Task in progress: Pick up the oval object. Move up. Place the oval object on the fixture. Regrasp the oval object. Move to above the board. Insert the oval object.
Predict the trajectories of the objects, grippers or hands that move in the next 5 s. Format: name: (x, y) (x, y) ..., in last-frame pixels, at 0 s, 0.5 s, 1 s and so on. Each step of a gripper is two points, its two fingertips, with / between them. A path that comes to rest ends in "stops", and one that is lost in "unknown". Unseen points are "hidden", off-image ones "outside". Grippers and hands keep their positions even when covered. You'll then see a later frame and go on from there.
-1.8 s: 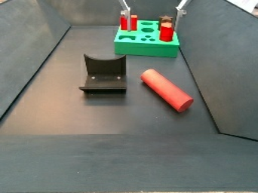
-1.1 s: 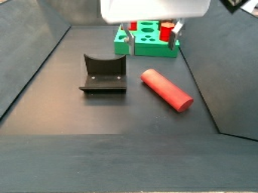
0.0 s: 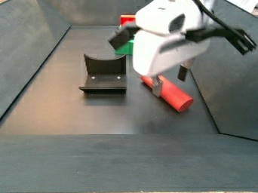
red oval peg: (166, 90) (166, 90) (166, 90) (165, 90) (164, 89) (166, 79) (168, 68) (171, 54) (174, 34) (166, 15) (154, 5)
gripper: (157, 92)/(178, 80) (166, 103)/(188, 91) (173, 103)/(182, 98) (171, 102)/(181, 97) (169, 103)/(179, 98) (172, 91)/(183, 86) (174, 80)/(185, 75) (177, 66)/(189, 62) (184, 46)/(196, 43) (162, 24)/(177, 24) (147, 10)/(163, 11)

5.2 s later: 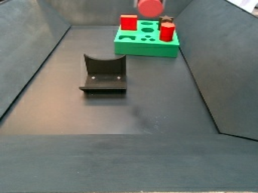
red oval peg: (149, 2) (137, 5) (128, 11) (119, 12) (109, 11) (105, 21) (106, 43) (105, 51) (104, 58) stops
gripper: (141, 7)/(157, 8) (128, 6)/(144, 7) (120, 22)/(136, 22) (111, 25)/(127, 24) (99, 24)/(116, 24) (97, 39)/(113, 39) (99, 62)/(113, 61) (98, 76)/(111, 76) (89, 74)/(118, 73) (85, 55)/(117, 54) (91, 45)/(124, 44)

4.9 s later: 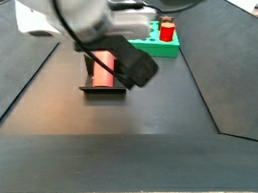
gripper: (87, 44)/(121, 43) (105, 45)/(138, 44) (124, 46)/(157, 46) (133, 41)/(159, 46) (136, 38)/(157, 44) (138, 40)/(152, 45) (140, 41)/(147, 45) (141, 42)/(144, 44) (131, 42)/(131, 43) (121, 43)/(119, 43) (113, 43)/(110, 43)

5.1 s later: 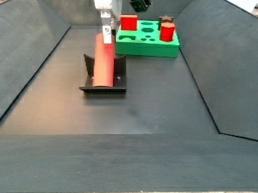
red oval peg: (104, 60) (104, 60) (104, 60) (104, 60) (104, 60) (104, 60) (104, 60) (104, 60) (104, 60) (105, 55) (109, 40)
gripper: (112, 43)/(108, 43) (107, 43)/(102, 43) (106, 43)/(102, 43) (106, 43)/(102, 43) (106, 43)/(102, 43) (106, 43)/(102, 43) (106, 43)/(102, 43) (106, 43)/(102, 43) (106, 43)/(102, 43) (104, 44)/(102, 43) (111, 27)/(108, 26)

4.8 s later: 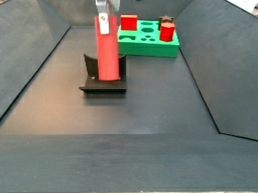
red oval peg: (107, 48) (113, 28) (121, 15) (130, 2) (143, 0) hidden hidden hidden hidden hidden hidden
gripper: (108, 35)/(106, 34) (113, 13)/(111, 10) outside outside outside outside outside outside outside outside outside

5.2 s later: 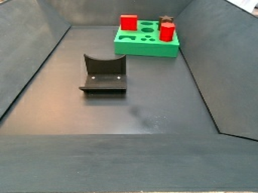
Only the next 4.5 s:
red oval peg: hidden hidden (137, 0) (142, 0) (145, 1) (147, 2) (147, 5) (148, 8) (150, 10) (150, 11)
gripper: outside outside outside outside outside outside outside outside outside/(153, 1) (150, 1)/(149, 3)

